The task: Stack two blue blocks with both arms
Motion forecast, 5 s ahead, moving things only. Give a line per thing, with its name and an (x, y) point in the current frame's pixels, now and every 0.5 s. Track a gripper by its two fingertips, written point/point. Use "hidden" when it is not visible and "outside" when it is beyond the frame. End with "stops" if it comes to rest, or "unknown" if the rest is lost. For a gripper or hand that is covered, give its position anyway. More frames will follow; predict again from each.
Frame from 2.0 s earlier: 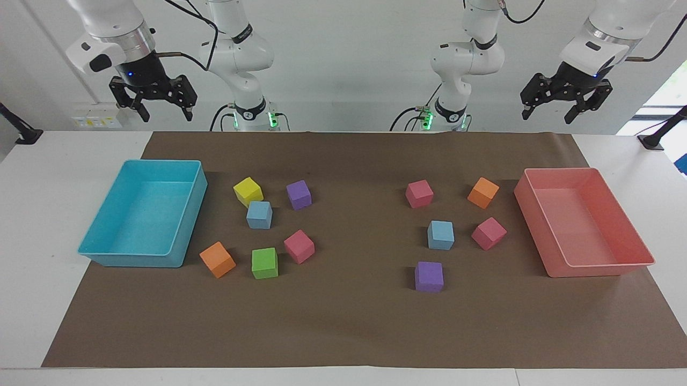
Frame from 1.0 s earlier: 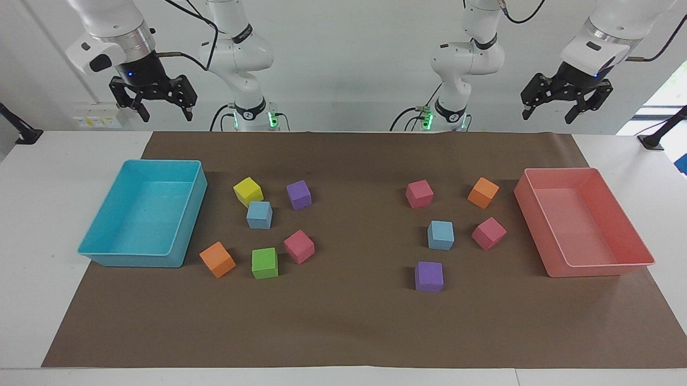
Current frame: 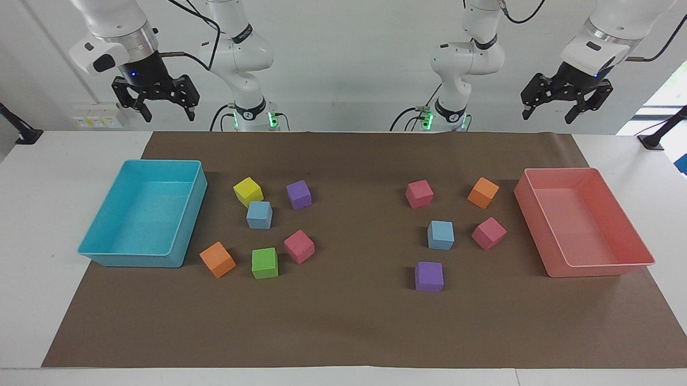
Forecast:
blue block: (259, 214) (259, 214) (259, 214) (259, 214) (259, 214) (259, 214) (259, 214) (259, 214) (257, 217) (266, 202) (313, 205)
robot's right gripper: (152, 119)/(192, 118) (167, 132)/(207, 130) (198, 172)/(234, 170) (228, 197)/(260, 198) (241, 211)/(270, 211) (243, 215)/(271, 215) (244, 214)/(272, 214) (249, 215)/(267, 216) (248, 213)/(266, 214) (257, 200)/(276, 199) (301, 203)/(320, 202)

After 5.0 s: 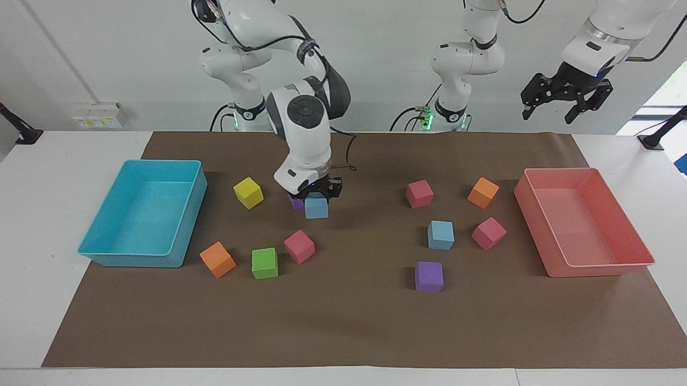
blue block: (316, 205) (349, 216) (359, 218) stops
robot's left gripper: (529, 116)/(569, 119) (529, 116)/(569, 119) (529, 115)/(569, 118) (526, 115)/(567, 118) (525, 117)/(566, 120) (503, 145)/(543, 150) (476, 180)/(512, 185) (447, 209)/(480, 214) (436, 223)/(466, 227) (429, 230)/(459, 233) (428, 235)/(457, 238)
robot's right gripper: (304, 204)/(324, 203) (339, 215)/(358, 215) (353, 220)/(371, 220) (355, 221)/(373, 220) (353, 220)/(370, 219) (349, 217)/(376, 216) (341, 206)/(372, 205) (304, 210)/(335, 208) (315, 213)/(327, 212) (320, 213)/(320, 213) (324, 215)/(324, 215)

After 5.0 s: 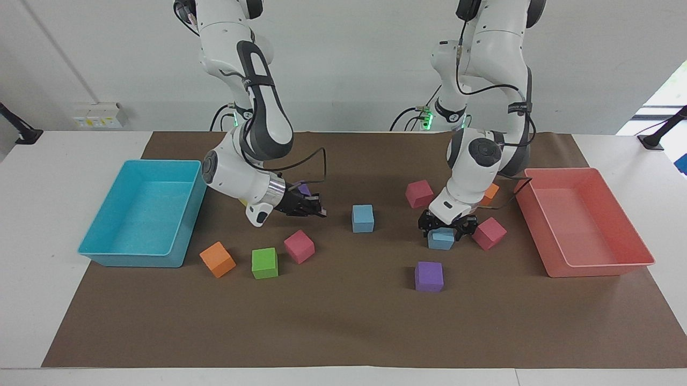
blue block: (440, 235) (441, 235) (442, 236) (438, 232) (421, 218) (400, 213) (373, 210) (367, 209) stops
robot's left gripper: (427, 235)/(457, 238) (428, 236)/(457, 239) (432, 239)/(451, 240) (433, 237)/(452, 239) (411, 220)/(431, 220) (377, 215)/(397, 214) (364, 214)/(383, 213) (357, 213)/(375, 213) stops

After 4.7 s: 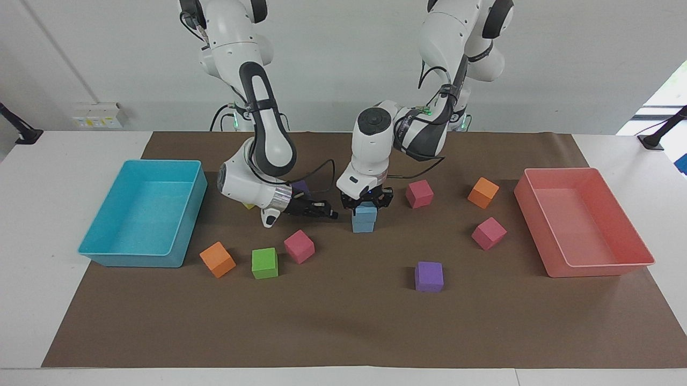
robot's left gripper: (357, 213)/(375, 212) (357, 213)/(375, 212) (357, 213)/(375, 212) (356, 212)/(375, 212) (357, 212)/(375, 212) (351, 211)/(381, 210) (351, 211)/(381, 210) (353, 206)/(384, 206) (398, 191)/(432, 192) (469, 169)/(507, 174) (514, 147)/(554, 151)
robot's right gripper: (336, 217)/(336, 217) (336, 217)/(336, 217) (336, 217)/(336, 217) (336, 217)/(336, 217) (336, 217)/(336, 217) (336, 217)/(336, 217) (336, 217)/(336, 217) (336, 217)/(336, 217) (335, 217)/(335, 217) (320, 218)/(325, 217) (290, 216)/(313, 211)

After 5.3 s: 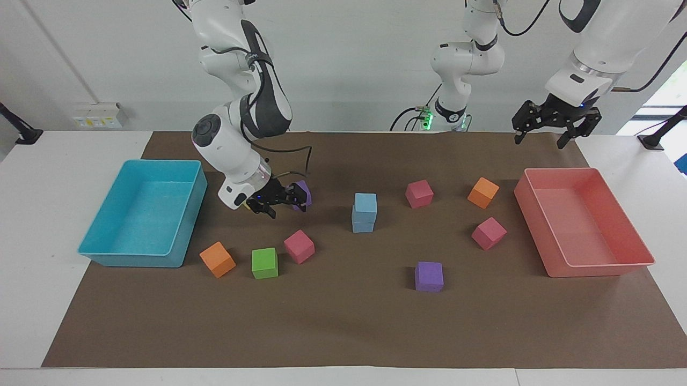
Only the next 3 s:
robot's right gripper: (264, 214)/(293, 209) (219, 198)/(254, 196) (170, 156)/(208, 157) (150, 118)/(189, 120) stops

